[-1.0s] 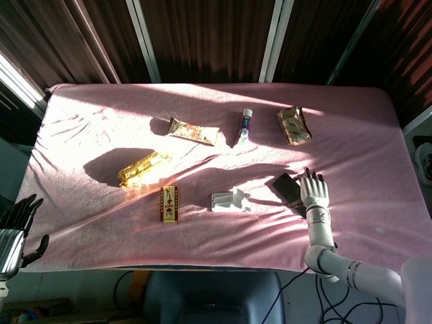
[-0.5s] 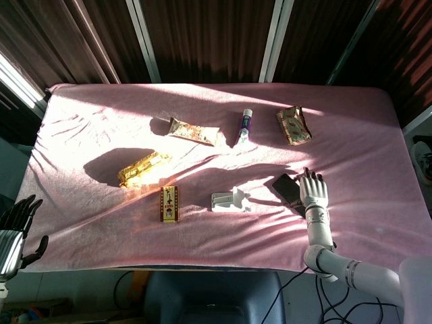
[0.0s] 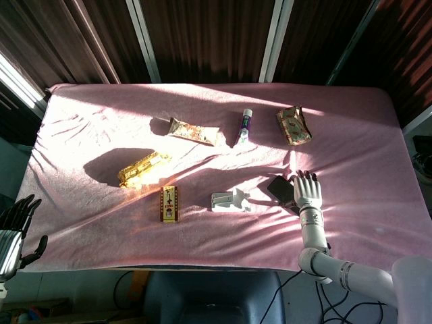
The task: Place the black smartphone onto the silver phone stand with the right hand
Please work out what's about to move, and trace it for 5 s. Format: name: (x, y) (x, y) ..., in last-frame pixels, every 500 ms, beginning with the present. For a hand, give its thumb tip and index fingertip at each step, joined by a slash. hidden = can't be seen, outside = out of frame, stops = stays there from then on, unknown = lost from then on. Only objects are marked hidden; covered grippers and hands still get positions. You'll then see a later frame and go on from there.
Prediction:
black smartphone: (289, 196) (285, 197) (281, 198) (277, 198) (272, 194) (260, 188) (244, 191) (232, 199) (229, 197) (232, 192) (232, 193)
right robot hand: (279, 204)/(289, 180) (275, 206)/(285, 181) (271, 207)/(281, 182) (268, 207)/(277, 182) (265, 204)/(273, 178) (252, 199)/(258, 171) (237, 204)/(236, 175) (226, 214)/(221, 185) (223, 211)/(220, 182) (227, 206)/(226, 178) (227, 206)/(226, 179)

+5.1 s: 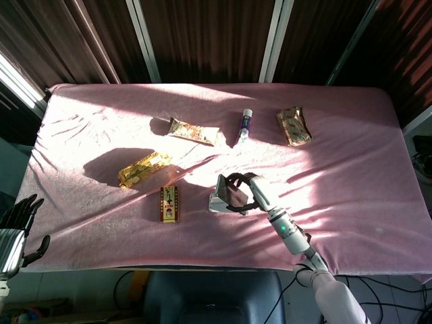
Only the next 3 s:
right robot hand: (227, 207)/(226, 179) (228, 210)/(226, 182) (230, 209)/(229, 177) (235, 204)/(237, 161) (243, 205)/(245, 161) (268, 216)/(272, 171) (292, 232)/(298, 186)

